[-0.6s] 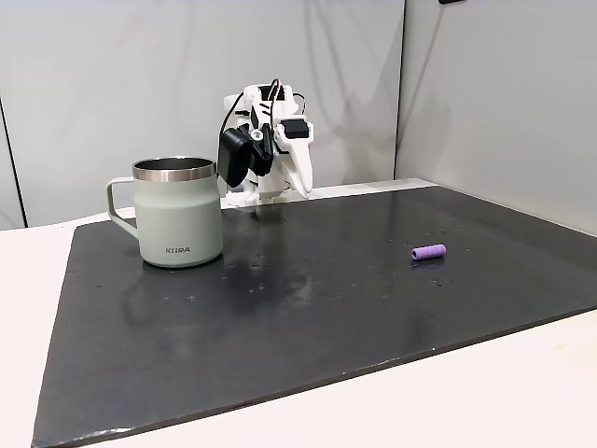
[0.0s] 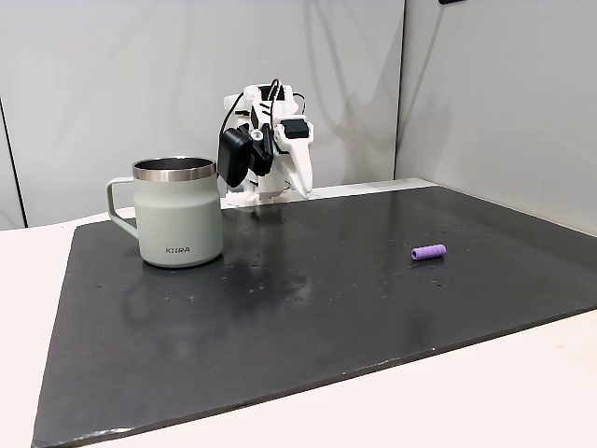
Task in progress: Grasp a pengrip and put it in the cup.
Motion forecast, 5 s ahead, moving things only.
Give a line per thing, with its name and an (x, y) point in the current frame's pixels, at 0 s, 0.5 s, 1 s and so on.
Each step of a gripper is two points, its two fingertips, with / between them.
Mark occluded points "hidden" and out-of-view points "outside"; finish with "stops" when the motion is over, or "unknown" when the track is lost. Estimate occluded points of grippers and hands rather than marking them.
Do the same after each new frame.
purple pen grip: (428, 252) (428, 252) (428, 252) (428, 252) (428, 252) (428, 252) (428, 252) (429, 247) (412, 209) (368, 134) (231, 86)
white robot gripper: (309, 193)/(305, 197) (344, 176)/(340, 180) (378, 158)/(375, 164) (400, 179)/(391, 182) (418, 210)/(403, 210) (437, 240)/(415, 237) (437, 254)/(418, 249) (430, 251)/(418, 246) (411, 212)/(402, 208) (365, 135)/(358, 133) (224, 84)/(227, 87)

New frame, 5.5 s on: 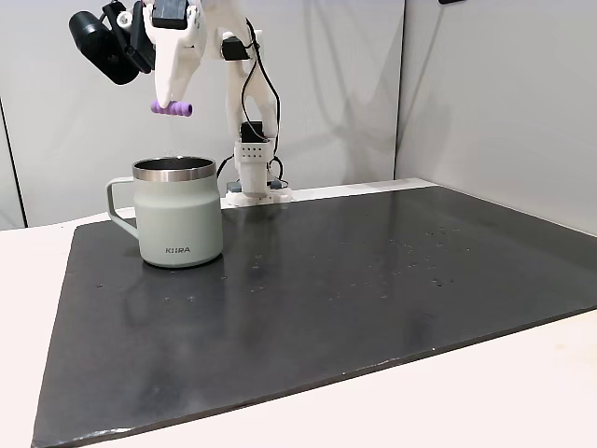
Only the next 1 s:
purple pen grip: (172, 108) (166, 140) hidden
white robot gripper: (163, 106)/(173, 107) (159, 141)/(167, 137) (164, 151)/(172, 147)

